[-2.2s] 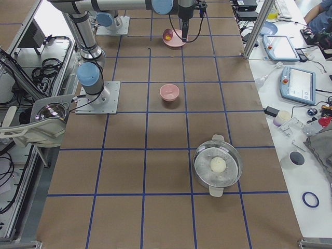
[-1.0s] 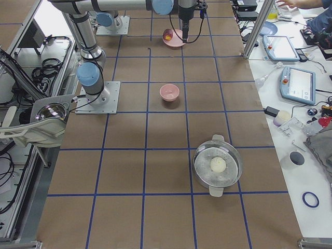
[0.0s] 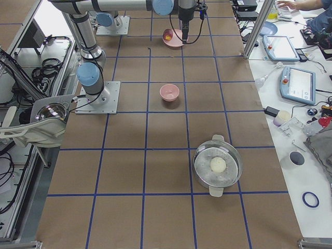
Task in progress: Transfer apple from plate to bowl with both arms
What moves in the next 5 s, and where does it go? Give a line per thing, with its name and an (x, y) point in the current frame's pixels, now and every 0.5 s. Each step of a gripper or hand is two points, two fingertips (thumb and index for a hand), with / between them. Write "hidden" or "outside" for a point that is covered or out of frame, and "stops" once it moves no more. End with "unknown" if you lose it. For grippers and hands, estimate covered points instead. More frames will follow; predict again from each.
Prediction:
red-yellow apple: (168, 35) (168, 35) (168, 35) (168, 35) (168, 35) (168, 35) (168, 35) (168, 35) (169, 34) (170, 32) (173, 29)
small pink bowl: (170, 92) (170, 92) (170, 92) (170, 92) (170, 92) (170, 92) (170, 92) (170, 92) (170, 90) (170, 87) (170, 84)
person's right hand: (281, 6)/(276, 3) (282, 6)/(276, 3) (281, 7)/(276, 4) (294, 14)/(289, 14) (312, 23)/(307, 27) (320, 27)/(314, 33) stops
robot's left gripper: outside outside outside outside outside (177, 9)/(178, 16) (172, 20)/(172, 27) (171, 26)/(171, 33) (171, 30)/(170, 37) (169, 31)/(169, 37) (174, 26)/(174, 32)
robot's right gripper: (185, 33)/(184, 43) (185, 33)/(185, 43) (185, 34)/(185, 44) (185, 33)/(185, 43) (186, 38)/(185, 48) (183, 63)/(184, 75) (176, 84)/(178, 96) (174, 91)/(176, 103) (172, 95)/(173, 105) (170, 98)/(170, 99) (169, 89)/(168, 90)

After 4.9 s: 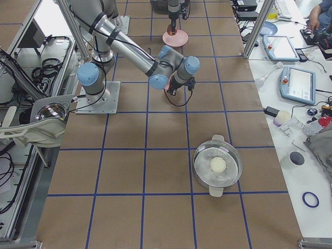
red-yellow apple: (172, 30) (176, 24) (176, 25) (176, 27) (175, 29) hidden hidden (171, 59) (171, 60) (171, 62) (171, 64)
small pink bowl: (170, 84) hidden hidden hidden (172, 65) stops
robot's left gripper: (173, 27)/(173, 33) (179, 20)/(179, 27) (182, 19)/(182, 25) (181, 24)/(181, 30) (178, 29)/(178, 34) (174, 34)/(175, 40) (175, 42)/(176, 48) (174, 53)/(176, 59) (174, 56)/(175, 63) (173, 56)/(174, 63) (175, 50)/(176, 58)
robot's right gripper: (169, 92)/(168, 93) (171, 77)/(171, 78) (173, 69)/(173, 70) (170, 70)/(170, 71) (173, 65)/(173, 72) (181, 59)/(181, 70) (183, 56)/(183, 67) (185, 64)/(184, 75) stops

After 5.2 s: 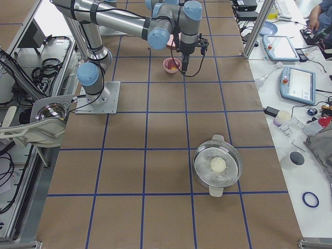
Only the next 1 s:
robot's left gripper: (177, 44)/(178, 52) (182, 13)/(184, 21) outside
robot's right gripper: (185, 63)/(184, 74) (183, 51)/(183, 62) (178, 41)/(178, 51)

